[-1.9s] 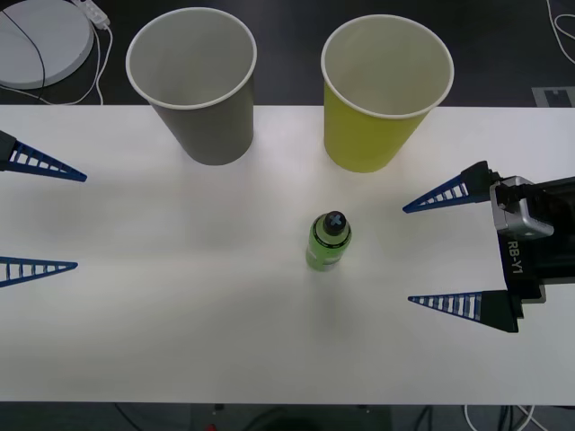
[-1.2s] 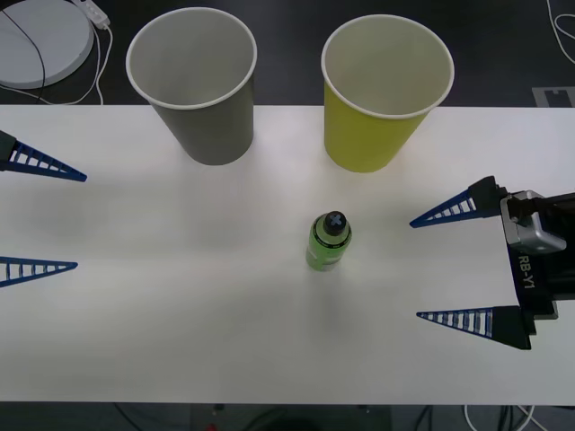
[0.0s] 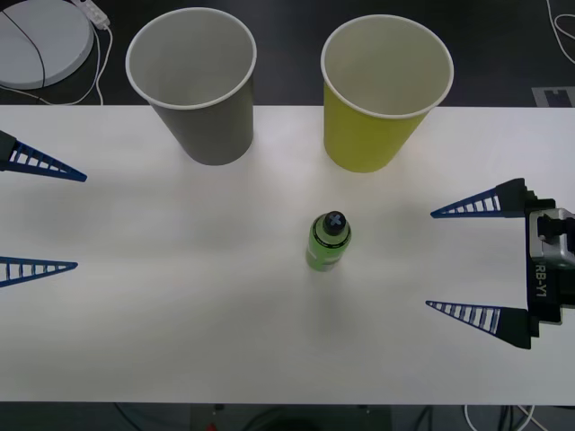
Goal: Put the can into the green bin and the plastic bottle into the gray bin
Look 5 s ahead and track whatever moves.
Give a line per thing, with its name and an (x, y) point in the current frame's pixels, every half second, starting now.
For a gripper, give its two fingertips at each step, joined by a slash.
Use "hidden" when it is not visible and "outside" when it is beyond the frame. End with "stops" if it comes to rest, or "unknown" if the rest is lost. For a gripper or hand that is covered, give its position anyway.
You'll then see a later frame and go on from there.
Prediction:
robot's right gripper: (430, 301)/(434, 219) (421, 302)/(437, 230) (394, 305)/(422, 243) (373, 302)/(406, 248) (358, 288)/(392, 236) (352, 285)/(387, 234) (336, 280)/(372, 231) (321, 270)/(358, 223) (311, 264)/(346, 216) (302, 263)/(338, 216) (300, 261)/(336, 214)

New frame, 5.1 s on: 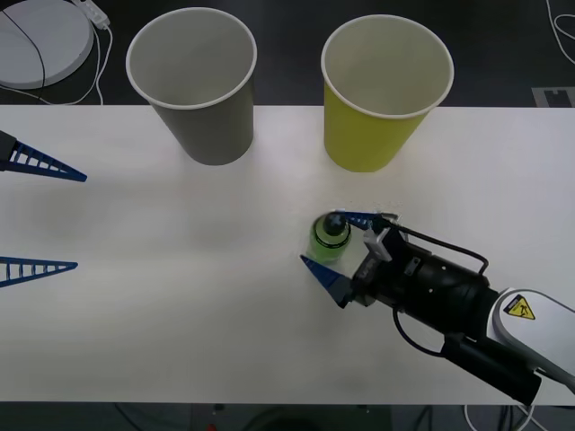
green-labeled plastic bottle: (328, 242) (328, 244) (327, 244) (326, 241) (332, 236) (339, 226) (346, 216) (351, 204) (364, 183) (368, 172) (350, 157)
robot's right gripper: (302, 259)/(334, 216) (314, 242)/(322, 232) (314, 242)/(321, 232) (311, 239)/(318, 229) (319, 236)/(326, 226) (326, 224)/(332, 214) (331, 212)/(338, 203) (332, 201)/(340, 191) (342, 181)/(351, 171) (351, 171)/(360, 161) (330, 156)/(339, 145)

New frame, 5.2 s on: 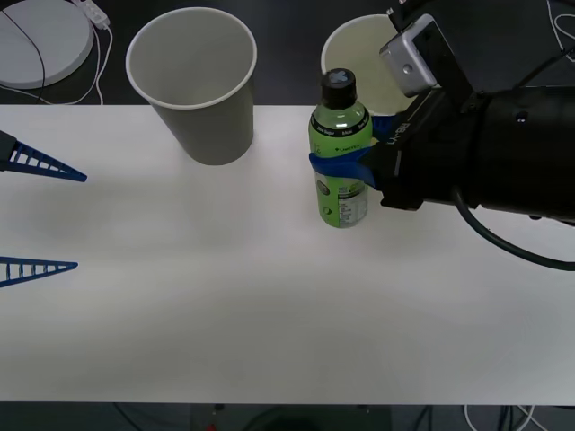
green-labeled plastic bottle: (341, 151) (333, 136) (317, 112) (285, 74) (260, 38) (235, 26) (220, 22) (207, 22) (207, 28) (195, 27) (187, 24)
robot's right gripper: (322, 149)/(332, 139) (318, 138)/(328, 127) (302, 117)/(313, 106) (264, 65)/(276, 54) (242, 24)/(254, 15) (209, 4)/outside (193, 6)/outside (183, 6)/outside (185, 15)/(198, 8) (179, 18)/(192, 11) (159, 4)/outside

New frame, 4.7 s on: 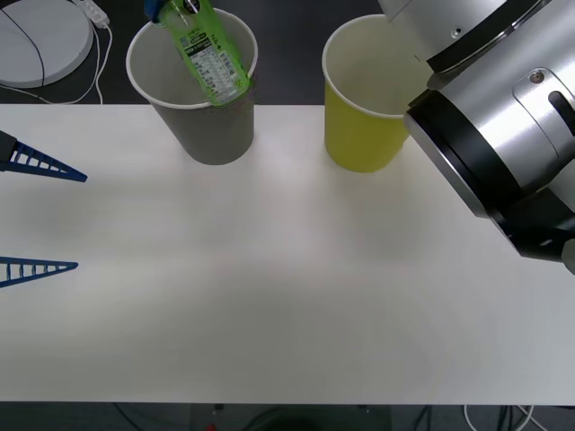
green-labeled plastic bottle: (190, 27) (185, 22) (179, 17) (187, 39) (215, 106) (206, 116) stops
robot's right gripper: (168, 12)/(181, 5) (161, 4)/outside outside (136, 4)/outside (121, 7)/outside (116, 7)/outside (125, 13)/outside (141, 26)/outside (159, 50)/(217, 4) (195, 94)/(241, 38) (233, 141)/(266, 78)

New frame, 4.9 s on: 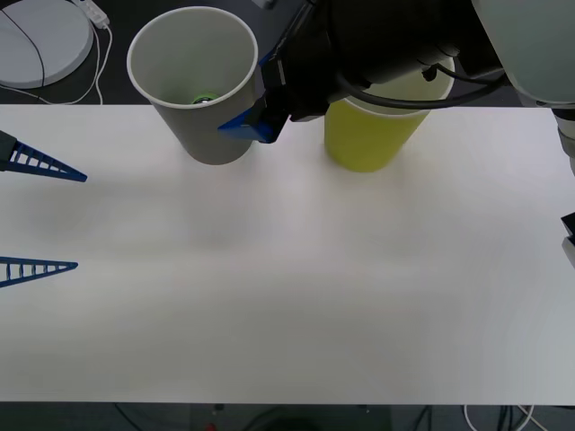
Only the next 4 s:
robot's right gripper: (224, 129)/(260, 67) (260, 173)/(286, 105) (316, 211)/(328, 138) (351, 240)/(355, 163) (384, 263)/(379, 183) (403, 284)/(398, 203) (421, 291)/(416, 209) (429, 297)/(422, 214) (429, 301)/(422, 218)

